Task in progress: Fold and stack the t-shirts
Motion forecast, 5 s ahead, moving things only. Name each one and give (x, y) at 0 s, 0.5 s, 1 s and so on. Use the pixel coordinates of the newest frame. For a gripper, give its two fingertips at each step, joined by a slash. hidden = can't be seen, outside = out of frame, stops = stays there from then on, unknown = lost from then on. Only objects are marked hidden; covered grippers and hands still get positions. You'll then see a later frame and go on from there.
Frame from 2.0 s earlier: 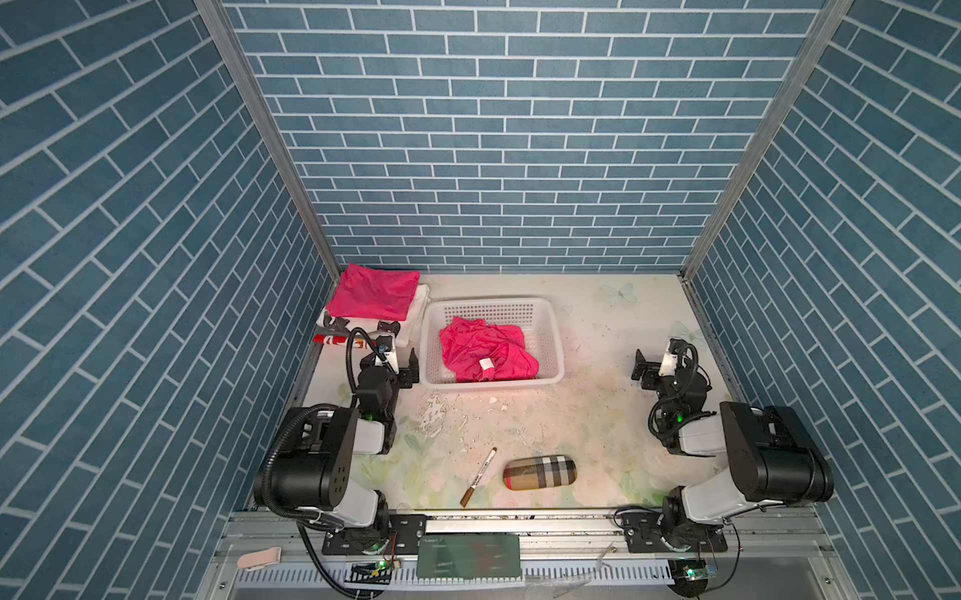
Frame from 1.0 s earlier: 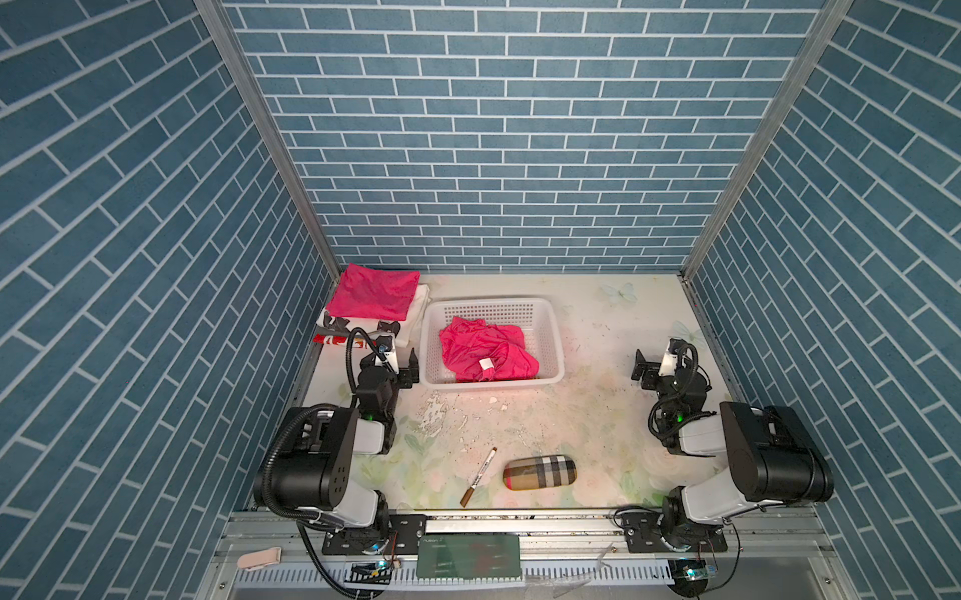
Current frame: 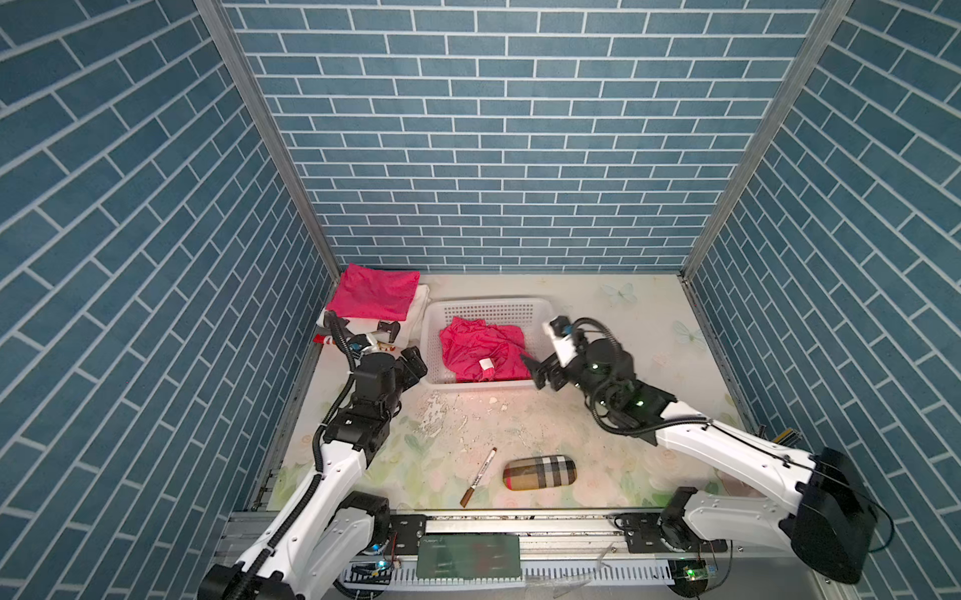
white plastic basket: (491, 342) (539, 333) (598, 322) (645, 313) (673, 307) stops
pink t-shirt: (486, 351) (535, 341) (596, 328) (643, 319) (668, 313) (677, 309) (675, 314) (674, 311) (674, 309) (631, 295) (524, 286)
robot's left gripper: (390, 366)/(416, 348) (395, 382)/(423, 366) (415, 374)/(442, 364) (491, 350)/(524, 352) (520, 322)/(556, 332) (523, 321)/(556, 337) (547, 315)/(581, 331) (588, 316)/(622, 331) (589, 320)/(623, 336) (545, 283)/(581, 292) (464, 284)/(500, 284)
robot's right gripper: (523, 354)/(554, 332) (490, 396)/(502, 372) (528, 355)/(530, 353) (622, 324)/(625, 323) (634, 316)/(637, 315) (634, 311)/(640, 309) (640, 273)/(676, 276) (660, 306)/(690, 318) (675, 308)/(675, 308) (631, 205)/(631, 205) (558, 204)/(564, 203)

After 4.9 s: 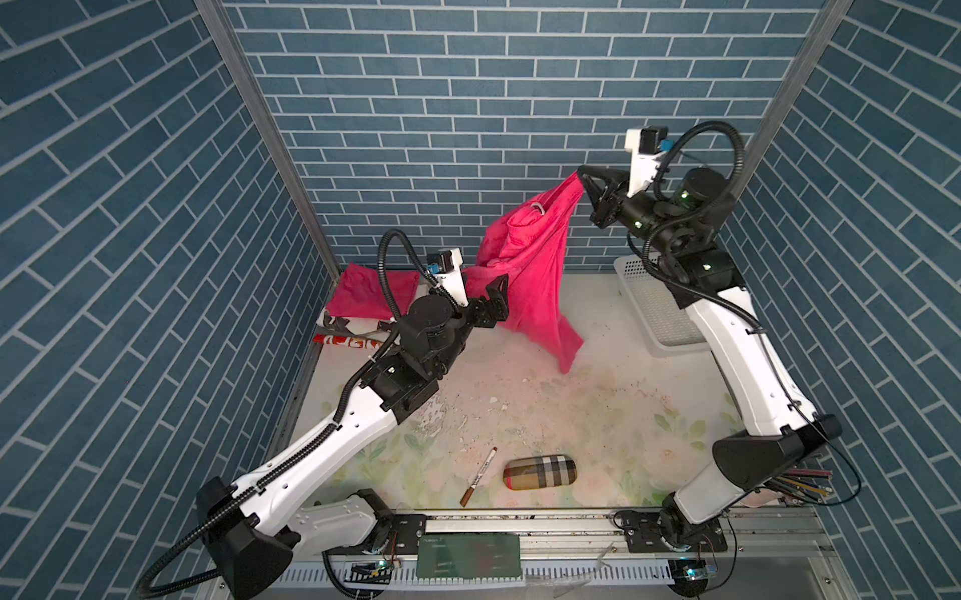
pink t-shirt: (530, 271) (499, 342) (486, 371) (490, 367) (562, 325) (566, 321) (564, 319) (563, 322) (560, 336) stops
robot's left gripper: (469, 274)/(506, 275) (453, 321)/(486, 318) (444, 357)/(473, 348) (452, 366)/(479, 358) (461, 371)/(487, 362) (477, 360)/(503, 352) (498, 349)/(523, 343) (483, 351)/(508, 343) (467, 334)/(491, 325) (473, 349)/(497, 340) (458, 355)/(481, 344)
robot's right gripper: (576, 172)/(576, 172) (545, 329)/(571, 329) (519, 375)/(537, 373) (520, 339)/(520, 339) (562, 255)/(575, 253) (566, 348)/(595, 345) (577, 368)/(589, 367) (542, 331)/(542, 331) (602, 288)/(602, 288) (588, 338)/(618, 338) (521, 376)/(546, 365)

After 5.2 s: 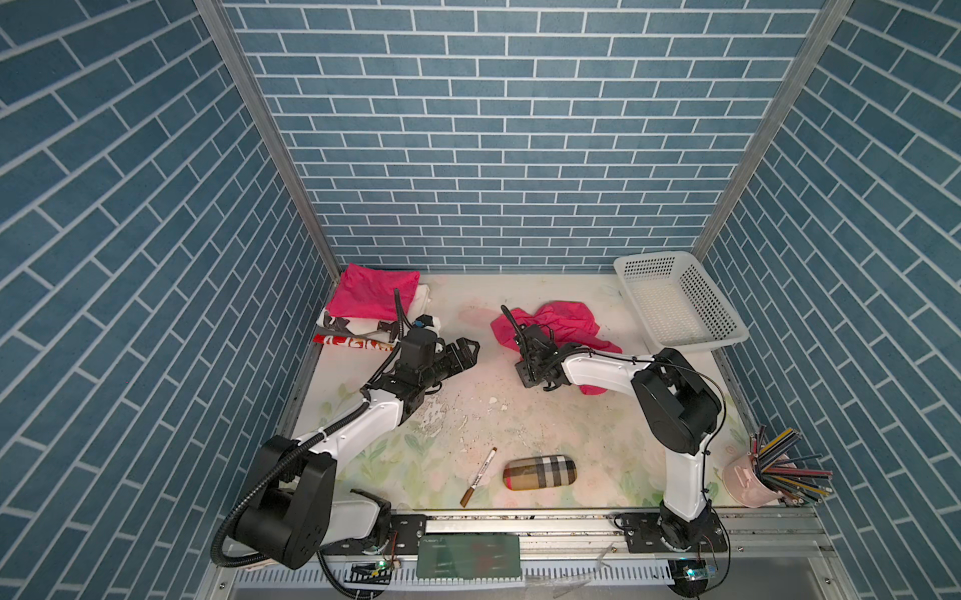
pink t-shirt: (559, 342) (560, 342) (569, 340) (587, 344) (601, 346) (598, 346) (564, 322) (522, 283) (529, 300) (532, 291) (535, 319)
robot's left gripper: (455, 356)/(478, 345) (466, 361)/(489, 350) (502, 367)/(525, 357) (511, 347)/(534, 337) (522, 341)/(544, 330) (534, 333)/(535, 333) (479, 232)/(479, 231) (415, 202)/(415, 202) (445, 245)/(445, 245) (430, 208)/(431, 208) (443, 372)/(443, 372)
robot's right gripper: (522, 372)/(541, 363) (555, 350)/(555, 350) (648, 358)/(648, 358) (705, 335)/(706, 335) (705, 330)/(705, 330) (692, 333)/(693, 333) (664, 286)/(665, 286) (674, 243)/(674, 243) (637, 280)/(637, 281) (645, 245)/(645, 245) (631, 362)/(631, 363)

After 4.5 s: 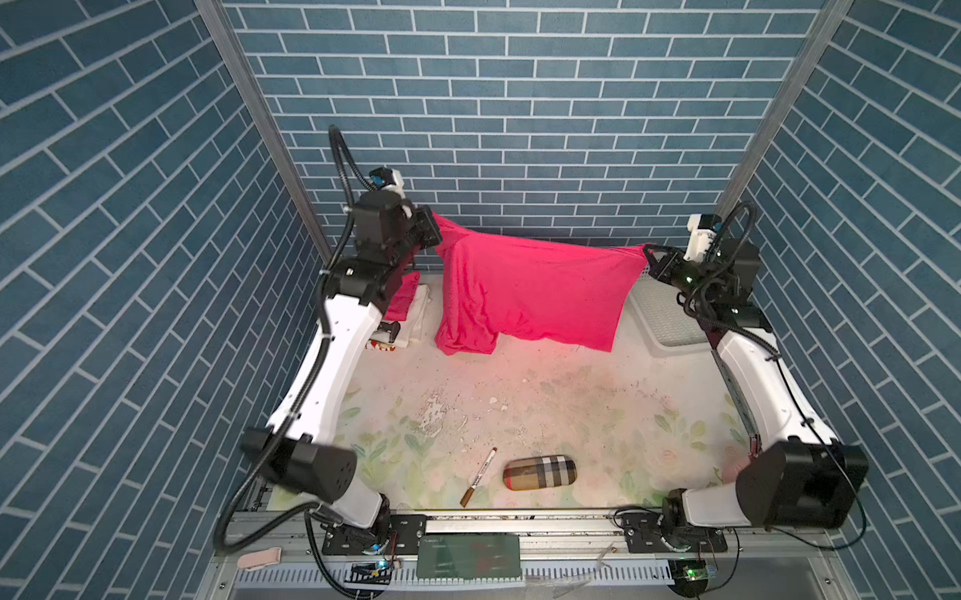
pink t-shirt: (532, 289) (535, 321) (539, 353) (541, 366) (541, 365) (530, 350) (516, 333) stops
robot's left gripper: (428, 213)/(428, 213) (445, 375)/(445, 375) (432, 354)/(461, 344) (450, 362)/(480, 355) (459, 352)/(475, 349) (449, 311)/(450, 311) (423, 322)/(446, 313) (438, 346)/(464, 335) (452, 360)/(484, 358) (446, 355)/(479, 352) (432, 370)/(462, 359)
robot's right gripper: (646, 248)/(646, 248) (633, 364)/(634, 364) (640, 369)/(654, 378) (607, 343)/(632, 350) (606, 359)/(620, 362) (609, 318)/(609, 318) (591, 321)/(616, 326) (595, 360)/(615, 372) (596, 347)/(606, 362) (599, 345)/(604, 357) (601, 356)/(601, 356)

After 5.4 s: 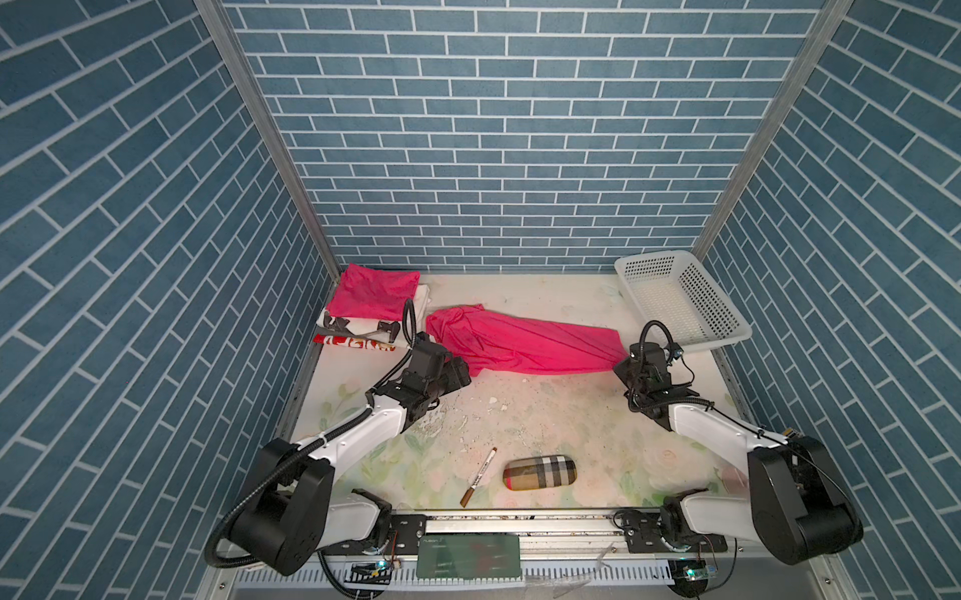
robot's left gripper: (440, 377)/(467, 366) (449, 361)/(476, 351) (455, 377)/(475, 370) (480, 368)/(480, 368) (478, 396)/(483, 395) (459, 374)/(488, 366) (467, 361)/(493, 351) (441, 342)/(467, 331) (449, 358)/(475, 349) (469, 337)/(486, 332) (456, 331)/(465, 329)
robot's right gripper: (628, 365)/(628, 365) (635, 374)/(635, 374) (630, 370)/(630, 370) (628, 366)/(628, 366) (627, 344)/(627, 344) (623, 345)/(625, 346) (622, 346)/(624, 348) (614, 342)/(618, 344) (609, 344)/(614, 346) stops

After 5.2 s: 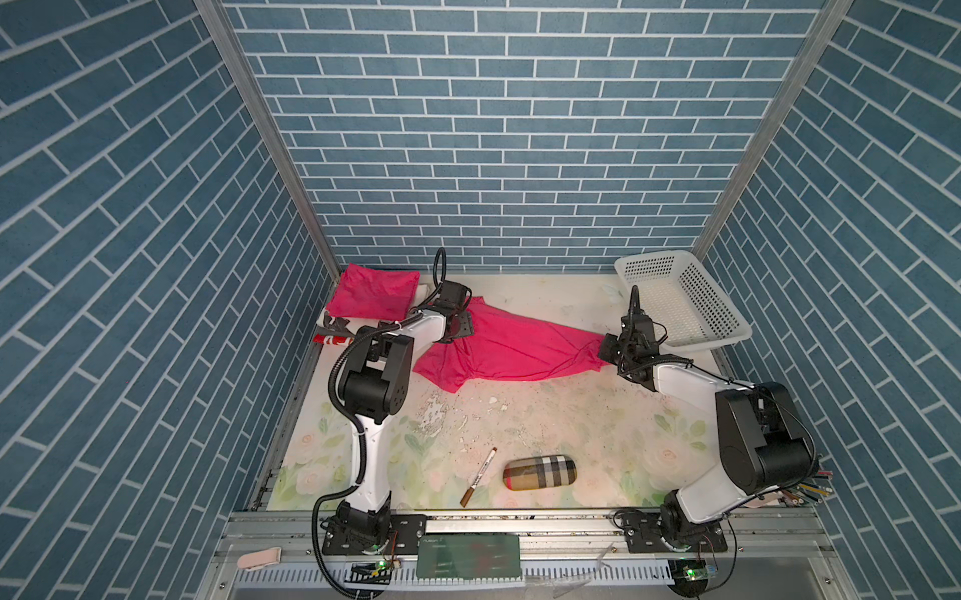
robot's left gripper: (443, 330)/(466, 325) (439, 344)/(467, 335) (490, 347)/(516, 341) (488, 349)/(513, 343) (487, 349)/(511, 343) (477, 355)/(503, 349) (513, 357)/(539, 354) (511, 375)/(537, 372) (509, 379)/(535, 376) (527, 348)/(553, 345) (521, 357)/(545, 353)
robot's right gripper: (602, 344)/(607, 346) (594, 358)/(607, 365) (596, 337)/(614, 345) (595, 347)/(597, 348) (613, 382)/(613, 382) (612, 373)/(635, 385) (604, 357)/(623, 367) (608, 346)/(608, 346) (600, 323)/(618, 331) (609, 362)/(622, 368) (616, 387)/(616, 387)

